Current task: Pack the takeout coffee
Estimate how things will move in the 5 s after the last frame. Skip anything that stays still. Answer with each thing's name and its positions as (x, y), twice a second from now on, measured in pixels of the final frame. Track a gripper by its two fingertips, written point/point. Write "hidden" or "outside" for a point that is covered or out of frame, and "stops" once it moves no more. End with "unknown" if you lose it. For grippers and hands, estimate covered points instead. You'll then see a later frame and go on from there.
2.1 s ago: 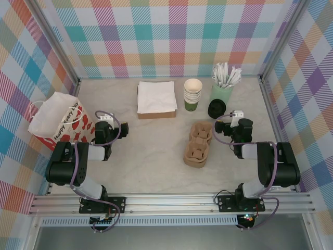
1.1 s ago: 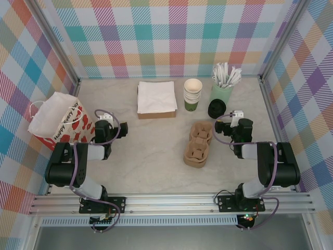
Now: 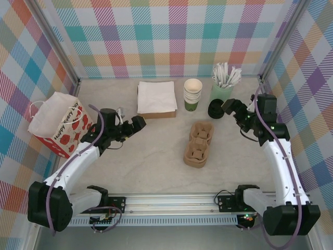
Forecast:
green paper cup: (193, 90) (193, 90) (193, 90) (192, 90) (191, 91) (190, 86) (184, 99) (178, 116) (171, 132) (168, 134) (167, 135)
robot's left gripper: (133, 131)/(145, 123) (148, 138)/(161, 131) (151, 142)/(164, 135) (148, 143)/(162, 137) (147, 143)/(162, 137) (143, 140)/(158, 134) (137, 135)/(153, 128) (127, 136)/(144, 128) (124, 138)/(141, 130) stops
robot's right gripper: (224, 106)/(235, 118) (206, 92)/(218, 102) (199, 84)/(209, 90) (196, 86)/(202, 89) (199, 89)/(200, 89) (200, 84)/(200, 84) (204, 75)/(204, 75) (188, 104)/(188, 104) (180, 128)/(180, 128) (177, 129)/(177, 129) (174, 130)/(178, 130)

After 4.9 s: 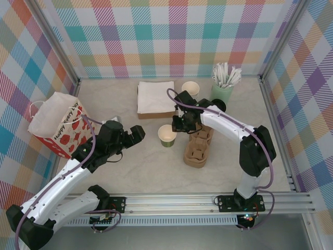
robot's left gripper: (125, 140)/(142, 131) (125, 140)/(142, 131) (127, 140)/(143, 132) (128, 139)/(144, 131) (128, 139)/(144, 131) (128, 140)/(144, 132) (128, 140)/(144, 132) (128, 140)/(144, 132) (128, 140)/(144, 132) (128, 140)/(144, 132) (135, 137)/(150, 130)
robot's right gripper: (175, 130)/(177, 130) (182, 121)/(189, 121) (221, 122)/(227, 125) (227, 123)/(230, 127) (226, 113)/(229, 117) (225, 110)/(227, 114) (223, 111)/(225, 113) (223, 113)/(224, 114) (224, 114)/(224, 114) (226, 110)/(226, 110) (226, 115)/(226, 115)

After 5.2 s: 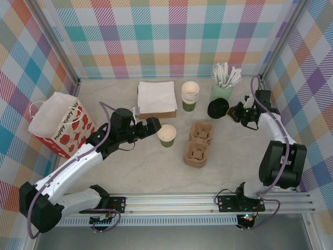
black plastic lid: (220, 107) (211, 110) (195, 118) (193, 120) (181, 120) (174, 123) hidden hidden hidden (183, 124) (179, 120)
robot's left gripper: (146, 131)/(160, 125) (178, 120)/(191, 115) (189, 122)/(200, 120) (190, 123)/(194, 123) (176, 122)/(180, 123) (170, 121)/(174, 125) (174, 124)/(178, 128) (174, 123)/(178, 127) (167, 121)/(181, 134) (145, 119)/(163, 119) (159, 130)/(169, 117)
robot's right gripper: (227, 114)/(227, 114) (216, 117)/(216, 117) (202, 124)/(202, 124) (200, 124)/(200, 125) (200, 114)/(205, 121) (196, 110)/(200, 122) (184, 111)/(188, 122) (179, 116)/(181, 121) (179, 122)/(180, 123) (181, 120)/(181, 120) (179, 119)/(179, 119)

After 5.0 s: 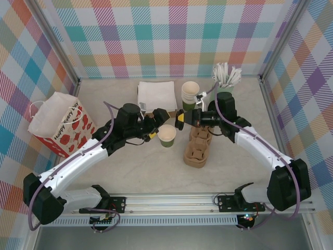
black plastic lid: (180, 120) (175, 121) (173, 120) (172, 119) (170, 119) (169, 120) (164, 122) (161, 126) (165, 129) (167, 131) (167, 132)
robot's left gripper: (158, 130)/(169, 117) (165, 129)/(173, 114) (168, 127)/(173, 113) (168, 126)/(173, 112) (168, 126)/(172, 113) (167, 126)/(171, 115) (159, 129)/(166, 119) (154, 130)/(165, 125) (158, 130)/(170, 129) (159, 131)/(172, 131) (160, 132)/(173, 132)
robot's right gripper: (179, 119)/(179, 119) (174, 121)/(174, 121) (172, 120)/(172, 120) (171, 119)/(171, 119) (170, 119)/(170, 119) (169, 122)/(170, 122) (170, 128)/(173, 128) (191, 131)/(201, 131) (206, 131)/(227, 131) (210, 132)/(230, 132) (210, 133)/(230, 133)

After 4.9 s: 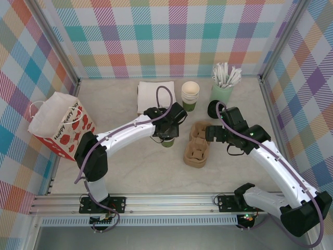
robot's left gripper: (160, 131)/(173, 131) (160, 132)/(175, 133) (159, 133)/(177, 134) (158, 130)/(178, 130) (146, 131)/(164, 127) (149, 138)/(164, 132) (150, 139)/(164, 134) (150, 141)/(164, 135) stops
robot's right gripper: (210, 132)/(230, 132) (209, 133)/(230, 133) (208, 135)/(228, 134) (204, 136)/(223, 136) (188, 130)/(201, 131) (175, 127)/(185, 129) (171, 127)/(180, 129) (171, 129)/(179, 131) stops

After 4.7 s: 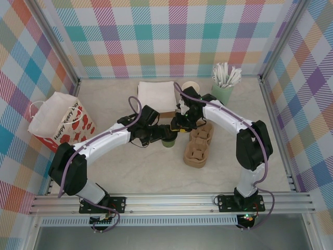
green paper cup: (168, 136) (168, 136) (168, 136) (168, 136) (165, 135) (160, 134) (157, 133) stops
black plastic lid: (169, 133) (169, 133) (169, 133) (168, 133) (165, 132) (159, 131) (157, 130) stops
robot's left gripper: (152, 140)/(165, 135) (153, 141)/(165, 136) (150, 138)/(165, 132) (140, 132)/(157, 124) (134, 135)/(151, 127) (131, 137)/(148, 129) (133, 136)/(146, 126) (139, 135)/(151, 126) stops
robot's right gripper: (172, 130)/(178, 131) (173, 131)/(178, 132) (171, 128)/(178, 129) (168, 129)/(180, 131) (165, 131)/(176, 134) (158, 125)/(168, 128) (157, 120)/(167, 122) (160, 127)/(170, 129) (161, 132)/(169, 134) stops

